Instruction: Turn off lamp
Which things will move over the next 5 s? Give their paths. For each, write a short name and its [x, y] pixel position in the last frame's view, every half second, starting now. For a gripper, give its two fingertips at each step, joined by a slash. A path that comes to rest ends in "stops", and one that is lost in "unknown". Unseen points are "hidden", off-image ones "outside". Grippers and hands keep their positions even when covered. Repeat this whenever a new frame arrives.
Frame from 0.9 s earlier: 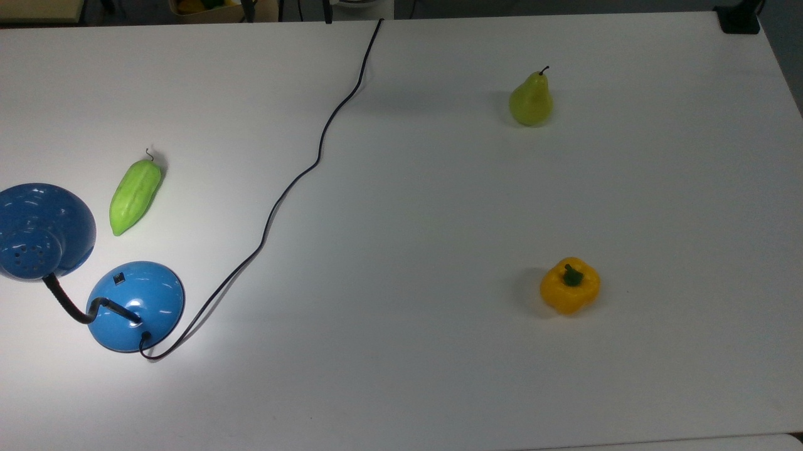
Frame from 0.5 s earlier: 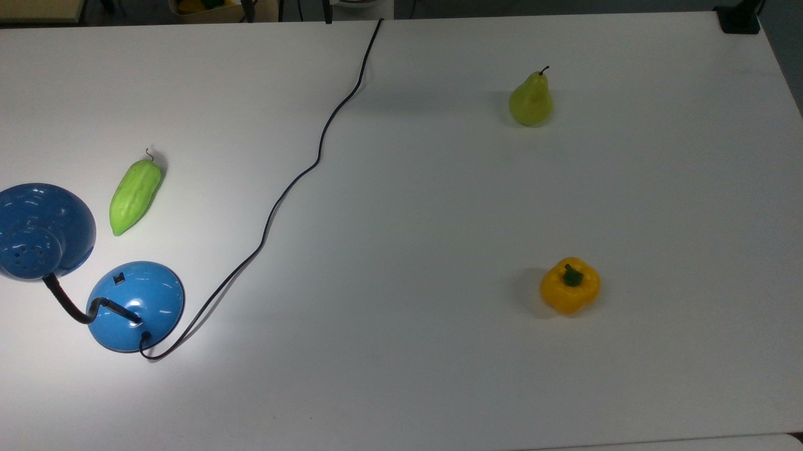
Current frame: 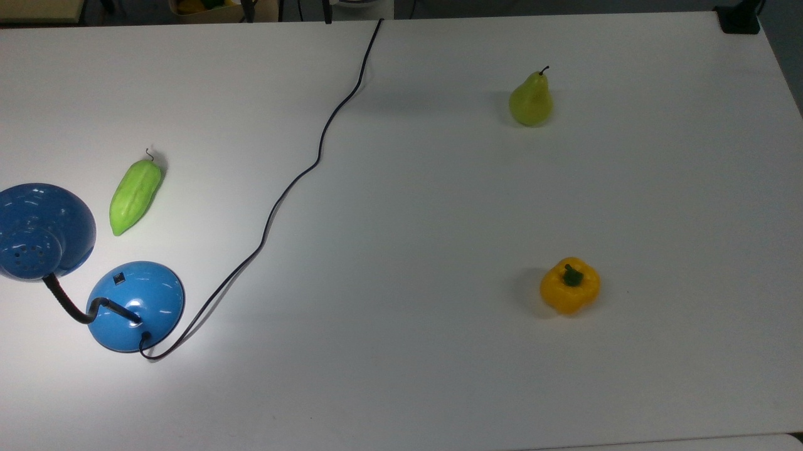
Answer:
gripper: [252, 21]/[323, 22] [266, 27]/[312, 28] [288, 31]/[293, 31] [268, 44]/[269, 44] [192, 87]/[193, 87] [135, 131]/[135, 131] [93, 179]/[93, 179] [89, 223]/[89, 223] [99, 268]/[99, 268] [110, 280]/[110, 280] [115, 281]/[115, 281]

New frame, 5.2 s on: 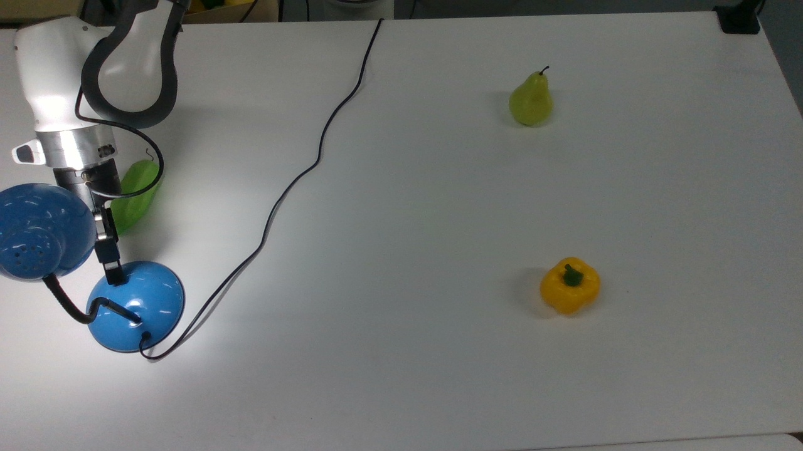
gripper: [116, 281]/[116, 281] [116, 280]/[116, 281] [115, 279]/[115, 279] [115, 279]/[115, 279] [113, 277]/[113, 277] [114, 272]/[114, 272] [121, 231]/[122, 232] [141, 146]/[164, 151] [128, 20]/[177, 27] outside outside

